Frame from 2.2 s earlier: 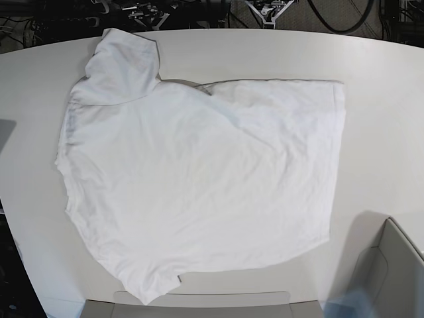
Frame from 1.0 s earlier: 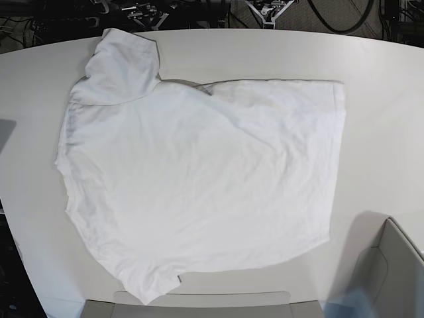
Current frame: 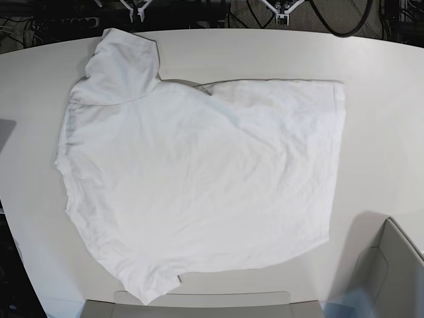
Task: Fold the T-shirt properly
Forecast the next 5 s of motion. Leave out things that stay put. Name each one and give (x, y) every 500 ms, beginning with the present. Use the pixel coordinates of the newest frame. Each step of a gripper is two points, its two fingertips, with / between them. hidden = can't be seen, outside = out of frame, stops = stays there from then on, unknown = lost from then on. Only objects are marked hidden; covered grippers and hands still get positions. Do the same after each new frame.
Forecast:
robot's left gripper: outside outside outside (294, 2)/(292, 1) (294, 9)/(292, 9) (295, 16)/(292, 16) (302, 17)/(300, 17) (336, 55)/(329, 56) (339, 84)/(334, 87) (322, 87)/(318, 89) (322, 96)/(318, 98)
robot's right gripper: outside outside outside outside (80, 31)/(69, 31) (91, 59)/(81, 56) (101, 62)/(91, 59) (117, 58)/(107, 56) stops

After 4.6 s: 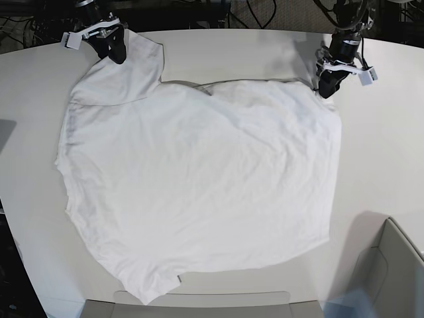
white T-shirt: (190, 169) (190, 169) (190, 169) (190, 169) (189, 170) (190, 168) (196, 160) (205, 151) (209, 158) (211, 171) (208, 171)
robot's left gripper: (318, 87)/(314, 89) (331, 95)/(327, 97) (328, 87)/(325, 89) (319, 92)/(315, 94) (312, 97)/(307, 98) (307, 94)/(306, 94) (340, 86)/(340, 86) (366, 68)/(366, 68) (372, 97)/(371, 97) (366, 134)/(365, 134) (354, 149)/(353, 149)
robot's right gripper: (116, 58)/(106, 56) (116, 59)/(106, 58) (116, 59)/(106, 58) (116, 59)/(106, 58) (116, 59)/(106, 58) (112, 57)/(111, 56) (105, 58)/(104, 58) (92, 44)/(91, 44) (94, 86)/(93, 86) (97, 132)/(96, 132) (98, 149)/(97, 149)

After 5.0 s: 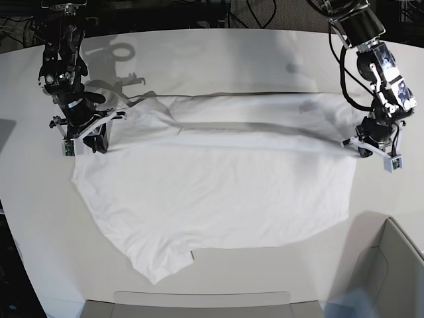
white T-shirt: (208, 171) (207, 175) (207, 176) (207, 176) (207, 176) (207, 177) (207, 177) (205, 177) (204, 172) (206, 160) (213, 142)
robot's left gripper: (354, 149)/(353, 149) (344, 158)/(343, 158) (328, 166)/(327, 166) (342, 179)/(332, 179) (363, 138)/(350, 139) (350, 130)/(337, 131) (334, 136)/(325, 135) (333, 126)/(331, 126) (338, 113)/(336, 113) (346, 91)/(344, 91) (357, 72)/(355, 72)
robot's right gripper: (98, 149)/(97, 149) (100, 165)/(99, 165) (104, 175)/(103, 175) (112, 182)/(97, 182) (92, 150)/(76, 148) (78, 133)/(63, 129) (93, 126)/(80, 123) (83, 121)/(81, 121) (78, 114)/(76, 114) (81, 99)/(79, 99) (88, 77)/(86, 77)

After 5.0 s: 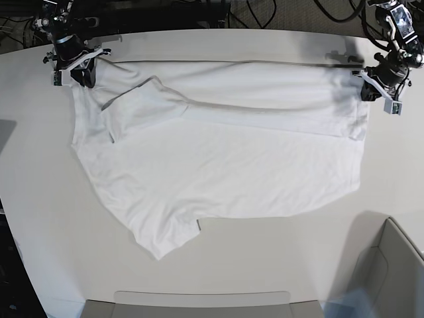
white T-shirt: (213, 142) (219, 129) (219, 129) (219, 129) (220, 127) (224, 125) (227, 123) stops
robot's left gripper: (357, 72)/(355, 72) (380, 69)/(370, 66) (388, 85)/(378, 81) (371, 133)/(360, 130) (367, 136)/(356, 133) (363, 134)/(352, 131) (363, 134)/(352, 131) (363, 134)/(352, 131) (362, 135)/(351, 132) (365, 172)/(353, 172) (357, 164)/(346, 162)
robot's right gripper: (88, 77)/(86, 77) (86, 87)/(79, 87) (70, 123)/(57, 122) (113, 192)/(101, 194) (124, 161)/(112, 163) (114, 182)/(101, 184) (115, 222)/(99, 222) (130, 203)/(115, 204) (152, 205)/(137, 207) stops

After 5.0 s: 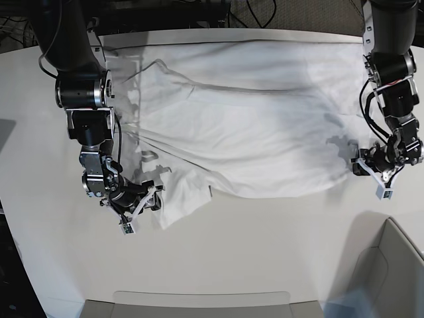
white T-shirt: (229, 122) (230, 123) (233, 121) (236, 110) (238, 104) (238, 99) (236, 94) (232, 91) (228, 88) stops
robot's left gripper: (357, 164)/(346, 162) (356, 166)/(354, 166) (364, 153)/(363, 153) (373, 133)/(372, 132) (378, 138)/(377, 138) (387, 125)/(386, 124) (389, 121)/(388, 121) (380, 105)/(378, 105) (389, 87)/(388, 86) (380, 71)/(370, 69) (404, 76)/(389, 76)
robot's right gripper: (151, 203)/(136, 206) (144, 206)/(143, 206) (148, 207)/(147, 207) (138, 185)/(137, 185) (124, 178)/(123, 178) (126, 155)/(125, 156) (112, 134)/(111, 134) (111, 103)/(111, 103) (113, 83)/(113, 83) (114, 80)/(113, 80) (114, 79)/(113, 79)

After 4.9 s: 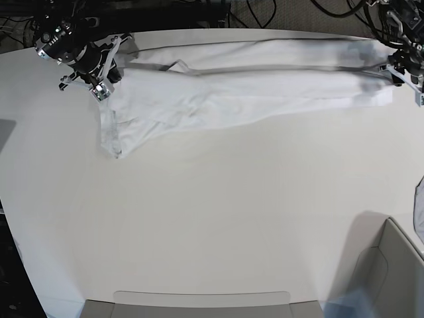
white T-shirt: (227, 87) (227, 87) (227, 87) (226, 88) (224, 99) (219, 103) (221, 103) (225, 102) (243, 96) (237, 94) (223, 95)
robot's left gripper: (404, 77)/(389, 77) (402, 65)/(387, 64) (405, 90)/(389, 90) (377, 67)/(363, 66) (351, 101)/(339, 102) (325, 113)/(320, 112) (331, 112)/(328, 112) (366, 97)/(364, 98) (389, 87)/(387, 87) (377, 100)/(373, 99) (287, 92)/(284, 90)
robot's right gripper: (114, 79)/(113, 79) (114, 79)/(113, 80) (113, 81)/(112, 82) (110, 80)/(109, 81) (109, 80)/(109, 81) (109, 81)/(108, 82) (112, 90)/(111, 90) (115, 96)/(104, 101) (109, 101)/(97, 105) stops

